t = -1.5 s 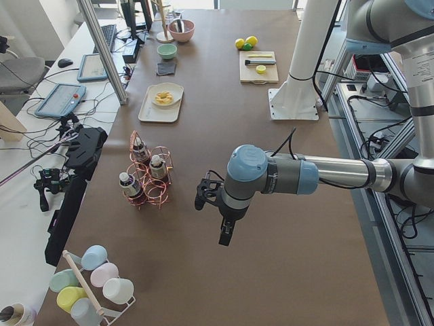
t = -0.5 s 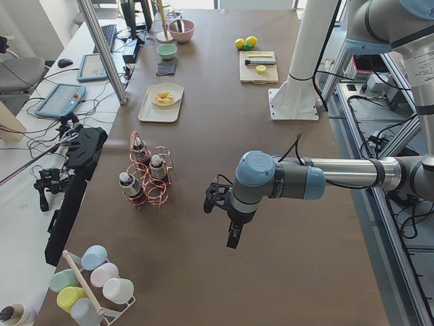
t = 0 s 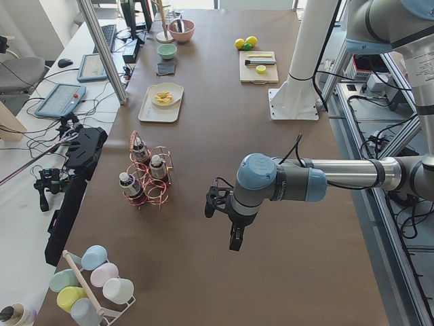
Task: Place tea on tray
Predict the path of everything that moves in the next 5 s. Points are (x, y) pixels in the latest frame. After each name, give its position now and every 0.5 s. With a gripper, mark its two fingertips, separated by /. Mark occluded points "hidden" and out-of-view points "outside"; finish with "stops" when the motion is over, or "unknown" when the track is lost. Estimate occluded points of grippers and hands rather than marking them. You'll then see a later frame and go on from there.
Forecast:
robot's left gripper: (232, 247)/(237, 221) (234, 246)/(234, 220) (234, 246)/(235, 220) (234, 244)/(236, 218) (232, 242)/(234, 216) (219, 224)/(222, 200) (192, 190)/(199, 169) (173, 172)/(181, 153) (165, 167)/(171, 149) (157, 164)/(163, 148) (153, 166)/(159, 152)

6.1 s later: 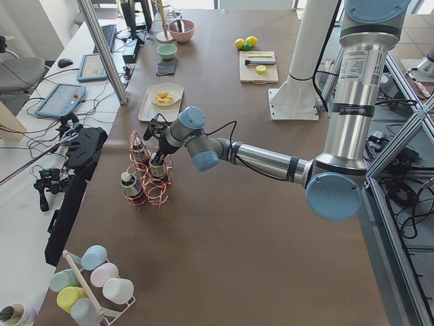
tea bottle with white cap: (159, 170) (154, 157) (151, 146) (163, 128) (177, 111) (194, 101) (211, 92) (214, 91) stops
robot's left gripper: (153, 161)/(156, 155) (147, 151)/(150, 144) (145, 135)/(148, 128) (152, 119)/(155, 112) (173, 95)/(175, 90) (203, 78)/(204, 74) (213, 80)/(214, 76) (213, 81)/(214, 77) (212, 83)/(214, 77) (205, 81)/(210, 71) (187, 95)/(193, 84)
robot's right gripper: (228, 1)/outside (228, 1)/outside (228, 3)/outside (228, 3)/outside (226, 5)/outside (226, 6)/(223, 0) (226, 6)/(223, 1) (226, 6)/(223, 1) (225, 7)/(222, 1) (216, 12)/(214, 8) (215, 27)/(215, 23)

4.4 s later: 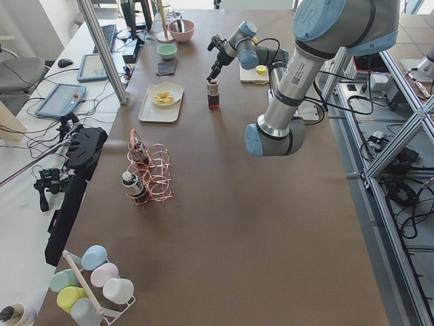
tea bottle with white cap: (214, 94) (214, 94) (214, 94) (214, 94) (214, 94) (214, 94) (212, 93) (210, 91) (208, 90) (187, 91) (165, 96)
robot's left gripper: (207, 81)/(211, 71) (189, 93)/(195, 82) (172, 115)/(180, 102) (169, 150)/(180, 135) (175, 192)/(186, 173) (176, 200)/(188, 179) (175, 199)/(187, 178) (176, 200)/(188, 179) (177, 201)/(189, 181) (178, 206)/(190, 184) (186, 223)/(196, 199)
robot's right gripper: (217, 11)/(215, 7) (215, 24)/(215, 21) (219, 47)/(221, 43) (221, 67)/(223, 61) (213, 79)/(214, 71) (201, 80)/(201, 72) (209, 86)/(208, 77) (213, 84)/(212, 77) (209, 79)/(208, 75) (186, 74)/(186, 71) (161, 83)/(162, 80)

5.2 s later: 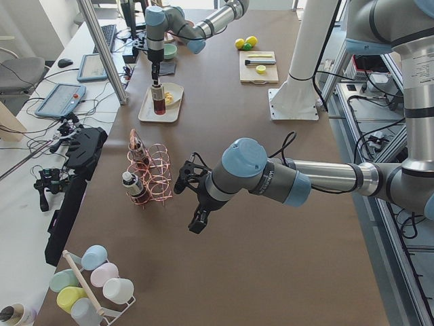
robot's left gripper: (191, 227)/(201, 201) (191, 226)/(200, 200) (192, 225)/(201, 200) (193, 228)/(201, 202) (197, 238)/(203, 210) (205, 250)/(208, 222) (208, 251)/(210, 223) (208, 249)/(210, 221) (209, 241)/(212, 213) (216, 240)/(219, 214) (220, 242)/(223, 215)
robot's right gripper: (156, 85)/(157, 82) (156, 88)/(157, 85) (157, 90)/(157, 84) (156, 89)/(157, 79) (164, 66)/(163, 58) (170, 37)/(166, 29) (184, 14)/(179, 7) (204, 12)/(199, 6) (215, 1)/outside outside outside

